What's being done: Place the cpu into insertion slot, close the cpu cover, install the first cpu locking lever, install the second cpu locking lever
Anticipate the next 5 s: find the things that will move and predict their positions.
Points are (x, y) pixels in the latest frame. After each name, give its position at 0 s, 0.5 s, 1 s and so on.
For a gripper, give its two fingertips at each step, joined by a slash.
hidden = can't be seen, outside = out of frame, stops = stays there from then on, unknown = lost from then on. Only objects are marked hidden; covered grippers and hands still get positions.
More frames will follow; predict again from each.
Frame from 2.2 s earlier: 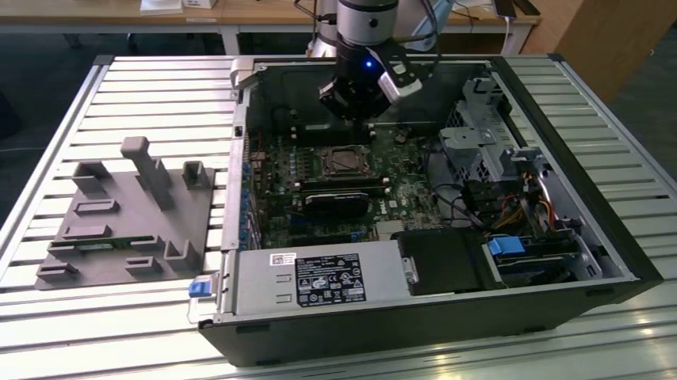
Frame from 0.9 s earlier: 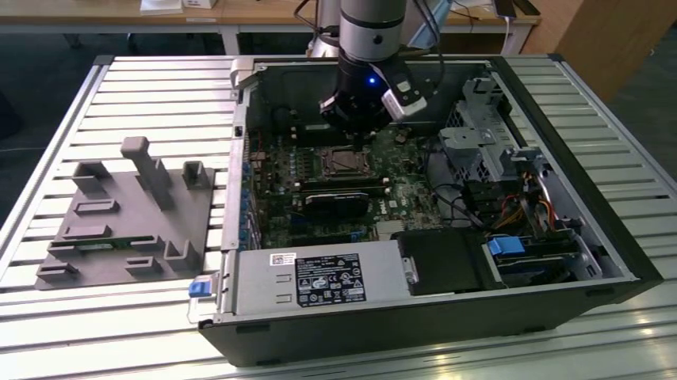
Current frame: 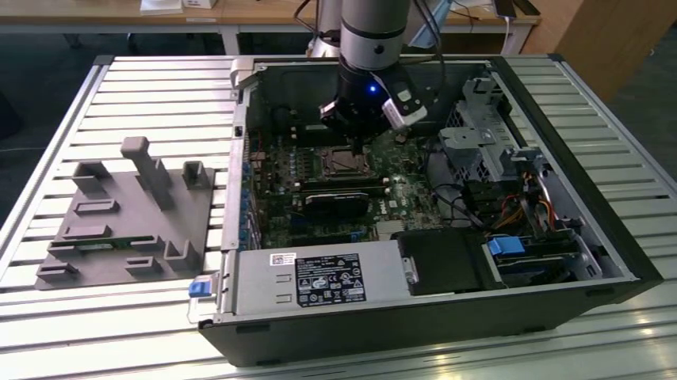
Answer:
gripper: (356, 157)/(355, 157) (356, 160)/(356, 160) (357, 165)/(357, 165) (358, 167)/(357, 167) (354, 168)/(354, 168) (353, 170)/(352, 170) (349, 171)/(348, 171) (344, 172)/(344, 172) (343, 173)/(343, 173) (343, 176)/(343, 176) (340, 178)/(340, 178)

